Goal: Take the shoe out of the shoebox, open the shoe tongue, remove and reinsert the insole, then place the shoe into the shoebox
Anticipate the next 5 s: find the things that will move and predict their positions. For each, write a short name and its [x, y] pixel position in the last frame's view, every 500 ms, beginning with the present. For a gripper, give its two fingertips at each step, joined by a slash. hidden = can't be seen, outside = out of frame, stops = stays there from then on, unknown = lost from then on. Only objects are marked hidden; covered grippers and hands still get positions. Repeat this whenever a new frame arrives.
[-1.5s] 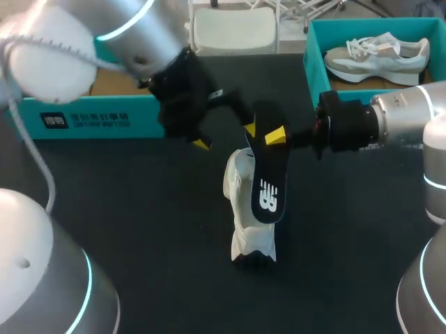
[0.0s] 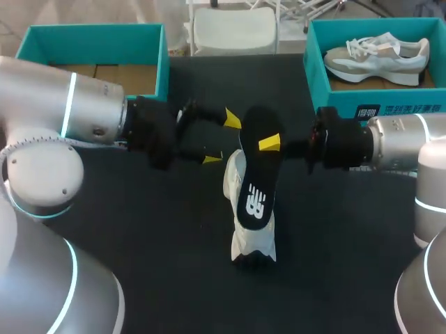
black insole: [260, 168] [253, 169] [247, 170] [243, 171] [242, 171] [224, 180] [222, 181] [221, 182] [220, 182] [220, 182] [211, 189]
robot's left gripper: [238, 129]/[222, 158] [240, 138]/[235, 152] [249, 139]/[246, 151] [253, 144]/[253, 147] [253, 146]/[252, 148] [240, 153]/[240, 156] [236, 156]/[236, 159] [235, 156]/[235, 159] [236, 156]/[236, 159] [236, 156]/[236, 159] [233, 166]/[233, 169]
robot's right gripper: [259, 151]/[258, 152] [250, 152]/[250, 153] [244, 153]/[244, 154] [242, 154]/[242, 155] [256, 151]/[257, 164] [277, 157]/[283, 161] [281, 157]/[286, 161] [288, 167]/[289, 153] [290, 164]/[290, 150] [289, 164]/[289, 150] [289, 176]/[291, 153]

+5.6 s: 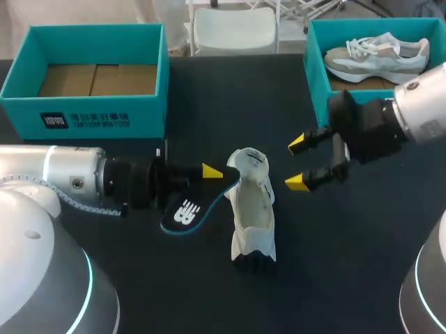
black insole: [199, 200] [199, 204] [201, 214] [206, 233] [210, 238] [223, 236] [235, 234] [244, 231] [248, 227] [250, 222] [251, 218]
robot's left gripper: [222, 180]/[221, 183] [222, 186]/[222, 189] [225, 196]/[225, 199] [228, 213]/[228, 216] [230, 218]/[230, 221] [239, 217]/[239, 220] [251, 216]/[251, 219] [258, 219]/[258, 222] [259, 216]/[259, 219] [258, 211]/[258, 214] [258, 206]/[258, 212]
robot's right gripper: [288, 186]/[290, 155] [286, 193]/[286, 156] [295, 206]/[290, 166] [293, 218]/[286, 179] [286, 220]/[278, 183] [282, 218]/[274, 182] stops

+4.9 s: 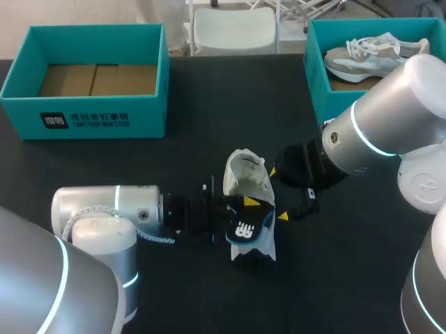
black insole: [250, 219] [253, 212] [252, 228] [251, 221] [251, 216] [254, 212] [254, 207] [250, 209] [250, 202] stops
robot's left gripper: [258, 209]/[258, 212] [261, 198]/[261, 210] [257, 208]/[257, 219] [254, 214]/[255, 219] [252, 219]/[252, 221] [255, 208]/[255, 211] [255, 204]/[256, 212] [248, 215]/[248, 217] [248, 208]/[248, 210] [251, 205]/[252, 215] [250, 216]/[250, 219]

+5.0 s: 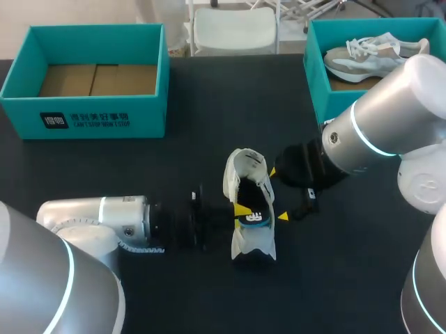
robot's left gripper: [250, 216]/[250, 219] [248, 211]/[248, 213] [250, 207]/[250, 215] [251, 212]/[251, 219] [251, 215]/[251, 217] [251, 208]/[251, 222] [237, 200]/[237, 223] [235, 189]/[224, 225] [240, 170]/[216, 202] [245, 171]/[211, 195] [247, 171]/[211, 193]
robot's right gripper: [282, 218]/[274, 182] [282, 218]/[274, 182] [282, 218]/[274, 182] [282, 218]/[274, 182] [282, 218]/[274, 182] [282, 218]/[274, 182] [282, 218]/[274, 182] [282, 218]/[274, 182] [282, 218]/[274, 182] [282, 218]/[275, 181] [316, 199]/[307, 164]

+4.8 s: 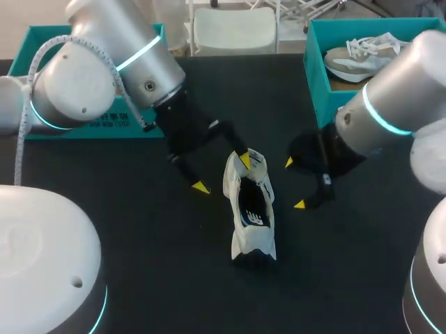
robot's left gripper: [246, 172]/[211, 193] [242, 173]/[204, 191] [247, 177]/[207, 189] [250, 180]/[217, 186] [246, 201]/[243, 202] [249, 205]/[248, 205] [246, 211]/[246, 211] [252, 219]/[251, 219] [251, 223]/[251, 223] [252, 238]/[251, 238] [255, 231]/[254, 231]
robot's right gripper: [298, 208]/[291, 173] [338, 187]/[326, 151] [374, 162]/[360, 126] [377, 161]/[363, 124] stops

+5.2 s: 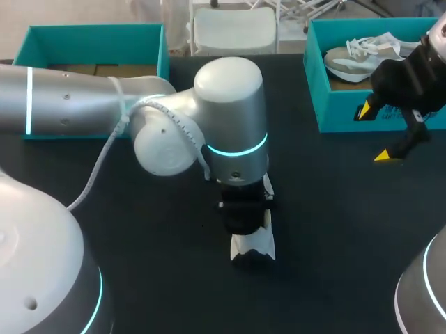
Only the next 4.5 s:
robot's left gripper: [251, 238]/[250, 238] [256, 229]/[255, 229] [251, 228]/[251, 228] [252, 204]/[252, 204] [260, 199]/[234, 202] [265, 201]/[227, 203] [265, 191]/[226, 189] [262, 160]/[224, 158] [253, 164]/[239, 164] [253, 180]/[237, 179]

